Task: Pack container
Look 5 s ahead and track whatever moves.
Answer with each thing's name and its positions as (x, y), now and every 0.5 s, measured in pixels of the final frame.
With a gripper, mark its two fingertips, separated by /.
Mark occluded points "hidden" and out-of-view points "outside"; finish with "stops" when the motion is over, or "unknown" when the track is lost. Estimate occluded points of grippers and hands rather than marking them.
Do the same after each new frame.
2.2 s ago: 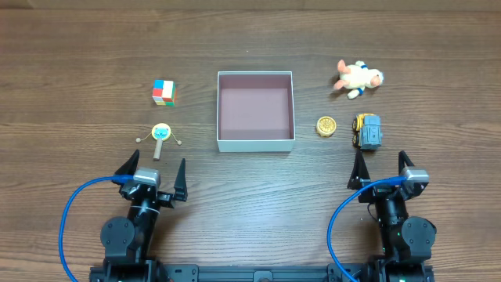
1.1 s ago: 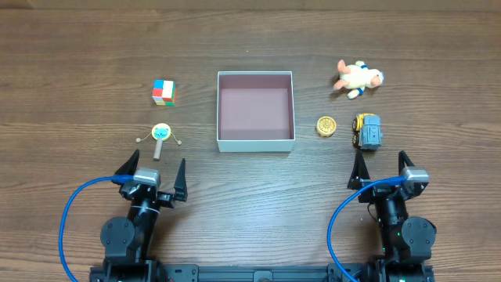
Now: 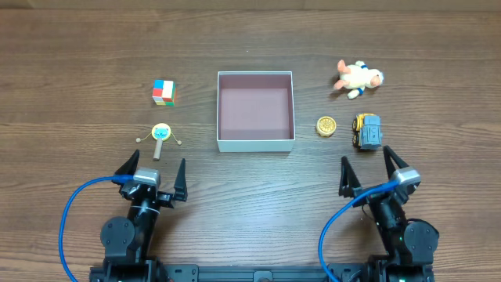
robot's right gripper: (345, 159)/(383, 148) (343, 165)/(385, 144) (364, 116)/(412, 102) (361, 99)/(402, 92) (370, 100)/(409, 98) (371, 113)/(410, 116) (361, 126)/(398, 127) (352, 136)/(388, 136) (350, 133)/(386, 133) (356, 135)/(390, 136) (356, 134)/(389, 135)

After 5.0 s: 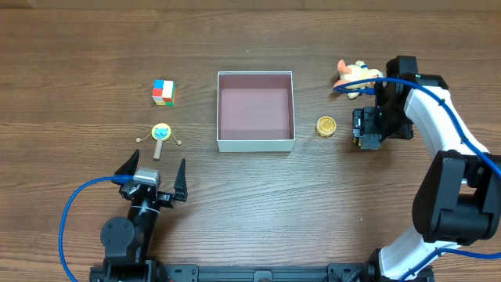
blue and yellow toy truck: (367, 132) (367, 132) (367, 132) (368, 132) (371, 100) (301, 83) (276, 99) (272, 111) (275, 113) (276, 121) (277, 127)
robot's right gripper: (356, 134)/(389, 135) (356, 137)/(385, 138) (360, 137)/(382, 138) (362, 137)/(379, 138) (361, 104)/(379, 104) (295, 94)/(314, 91) (265, 103)/(284, 101) (265, 120)/(283, 118) (268, 116)/(288, 114) (268, 116)/(288, 114) (268, 113)/(290, 110)

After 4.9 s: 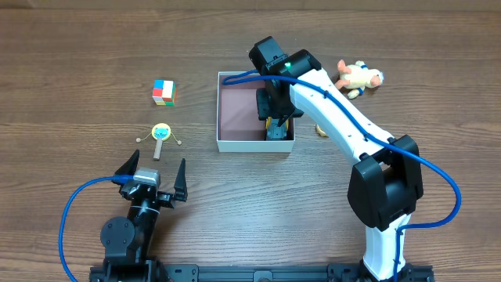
cream plush duck: (359, 78) (359, 78) (359, 78) (359, 78) (359, 78) (360, 78) (362, 78) (318, 80) (273, 85) (272, 89) (268, 91)
robot's right gripper: (267, 114)/(287, 112) (306, 56)/(345, 56) (341, 40)/(379, 52) (335, 66)/(367, 82) (336, 69)/(369, 80) (344, 76)/(369, 81) (358, 82)/(363, 83) (315, 58)/(322, 59) (269, 85)/(279, 83) (261, 82)/(278, 78) (258, 81)/(284, 76)

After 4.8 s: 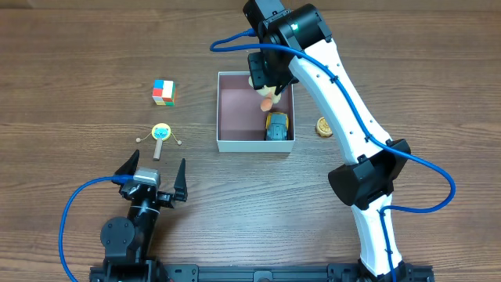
cream plush duck: (270, 89) (264, 95) (261, 99) stops
round yellow patterned toy: (326, 126) (326, 126) (326, 126) (326, 126) (326, 126) (326, 126) (326, 126) (326, 126) (327, 127) (332, 123) (322, 105)
robot's right gripper: (259, 82)/(280, 78) (263, 77)/(296, 71) (319, 63)/(359, 70) (327, 103)/(366, 111) (319, 121)/(355, 127) (315, 128)/(350, 134) (313, 129)/(346, 134) (314, 131)/(345, 136) (318, 131)/(341, 134) (322, 131)/(340, 134) (329, 96)/(348, 99)

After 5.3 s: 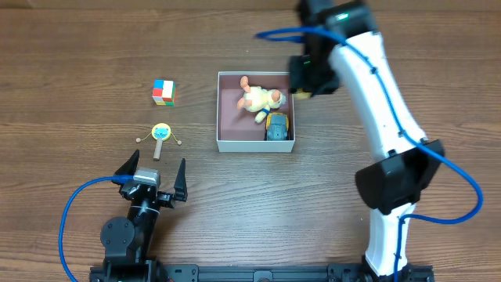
round yellow patterned toy: (302, 89) (276, 106) (251, 122) (230, 136) stops
robot's left gripper: (140, 152)/(182, 160) (140, 152)/(182, 160) (140, 152)/(182, 160) (140, 152)/(182, 160) (140, 152)/(182, 160) (140, 152)/(182, 160) (140, 152)/(182, 160) (140, 152)/(182, 160) (151, 150)/(192, 164) (137, 147)/(181, 157) (131, 110)/(176, 113)
robot's right gripper: (291, 92)/(312, 92) (264, 98)/(286, 95) (256, 98)/(280, 95) (286, 75)/(328, 74) (384, 76)/(432, 92) (380, 111)/(419, 128) (380, 107)/(420, 121) stops

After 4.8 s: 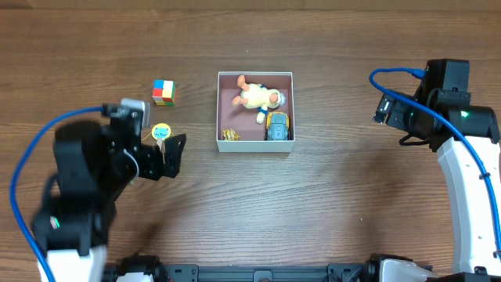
robot's left gripper: (139, 128)/(183, 137) (141, 95)/(181, 95) (150, 105)/(185, 105) (145, 93)/(180, 94) (136, 97)/(172, 99) (142, 91)/(177, 94) (148, 89)/(182, 93) (149, 93)/(183, 93) (154, 92)/(178, 91) (156, 92)/(175, 91) (157, 92)/(173, 92)

